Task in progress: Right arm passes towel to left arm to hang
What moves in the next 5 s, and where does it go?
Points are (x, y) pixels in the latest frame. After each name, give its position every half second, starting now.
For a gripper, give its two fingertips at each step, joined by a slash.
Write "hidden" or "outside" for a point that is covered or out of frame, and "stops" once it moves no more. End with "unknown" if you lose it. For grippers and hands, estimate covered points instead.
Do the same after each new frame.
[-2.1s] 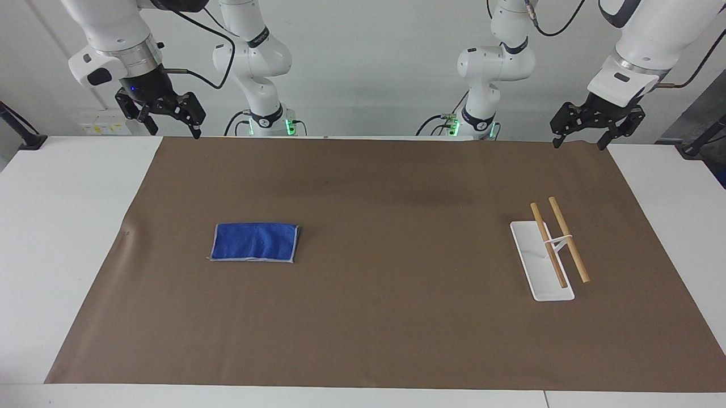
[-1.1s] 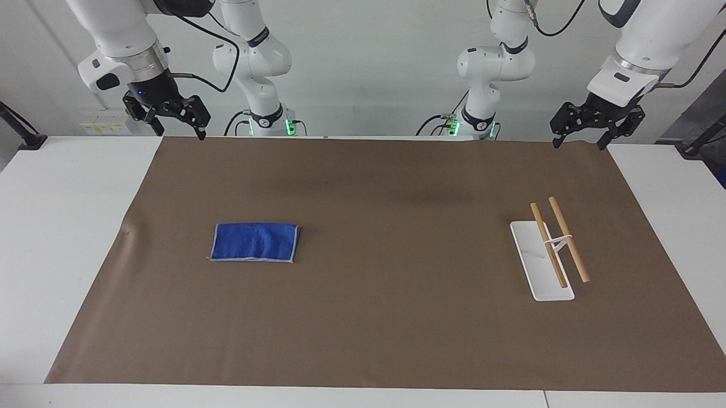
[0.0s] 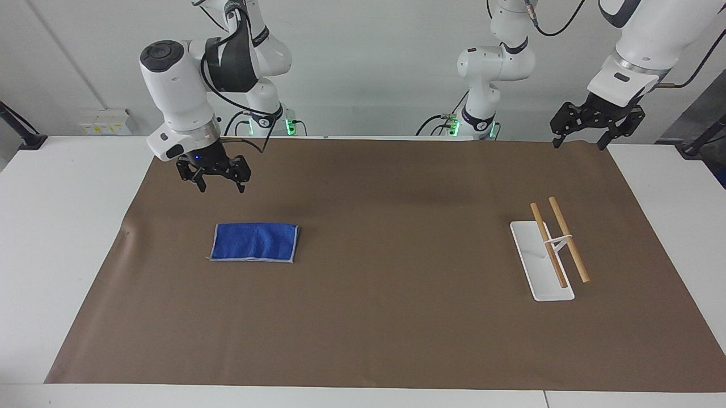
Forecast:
blue towel: (254, 243) (254, 243) (254, 243) (254, 243) (254, 243) (254, 243) (255, 244) (270, 242) (300, 233) (328, 220) (352, 209)
robot's right gripper: (205, 190)/(241, 191) (215, 202)/(250, 202) (235, 224)/(268, 223) (235, 237)/(266, 237) (237, 244)/(267, 244) (238, 245)/(267, 244) (248, 246)/(258, 246) (262, 240)/(264, 239) (290, 225)/(291, 225) (321, 212)/(323, 211) (355, 197)/(356, 196)

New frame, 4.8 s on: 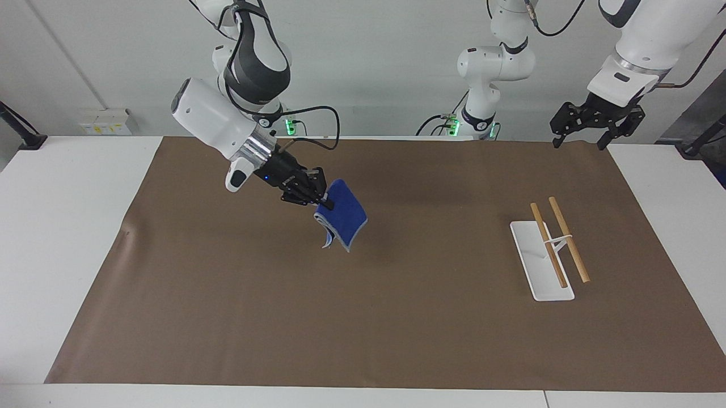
blue towel: (341, 214) (362, 203) (374, 199) (385, 195) (390, 195) (392, 194) (398, 192) (406, 188) stops
robot's left gripper: (556, 146)/(597, 148) (556, 146)/(597, 148) (556, 146)/(597, 148) (556, 146)/(597, 148) (551, 146)/(592, 148) (520, 153)/(553, 157) (466, 167)/(488, 163) (433, 173)/(445, 165) (420, 188)/(423, 178) (425, 199)/(420, 189) (423, 200)/(422, 199)
robot's right gripper: (337, 206)/(338, 205) (362, 193)/(362, 192) (369, 189)/(370, 189) (377, 190)/(378, 189) (382, 190)/(383, 189) (384, 188)/(385, 188) (394, 186)/(395, 185) stops

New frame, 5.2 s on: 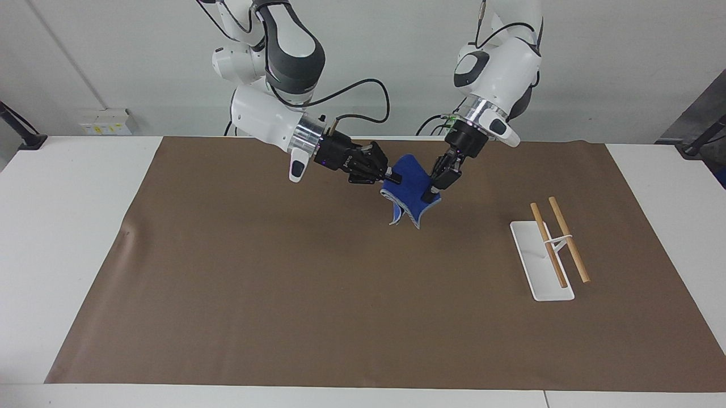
blue towel: (411, 189) (416, 205) (476, 225) (513, 234) (553, 244) (566, 248) (574, 247) (565, 251) (556, 256) stops
robot's left gripper: (425, 200)/(425, 200) (430, 201)/(430, 201) (493, 221)/(492, 221) (558, 236)/(557, 235) (590, 242)/(589, 242) (606, 245)/(605, 245) (618, 243)/(612, 241) (636, 242)/(597, 233) (646, 241)/(602, 232) (635, 239)/(594, 226) (594, 231)/(567, 211)
robot's right gripper: (399, 183)/(399, 182) (381, 196)/(395, 182) (327, 218)/(357, 204) (278, 224)/(314, 221) (219, 197)/(257, 200) (163, 159)/(202, 164) (146, 138)/(185, 144) stops

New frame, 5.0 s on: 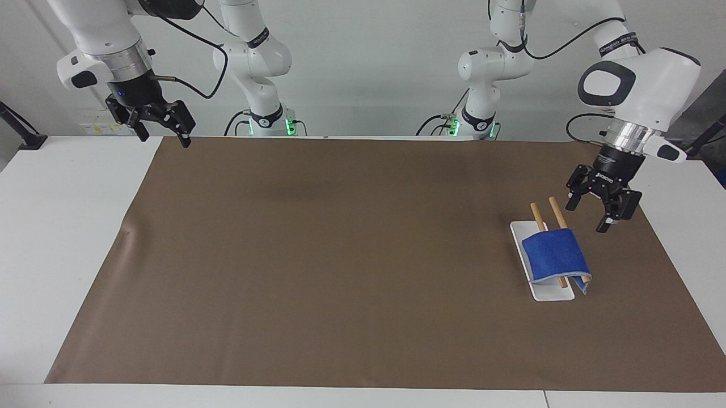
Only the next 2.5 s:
robot's left gripper: (599, 231)/(570, 211) (542, 219)/(541, 200) (541, 208)/(566, 197) (531, 172)/(571, 171) (527, 155)/(568, 158) (530, 142)/(572, 146)

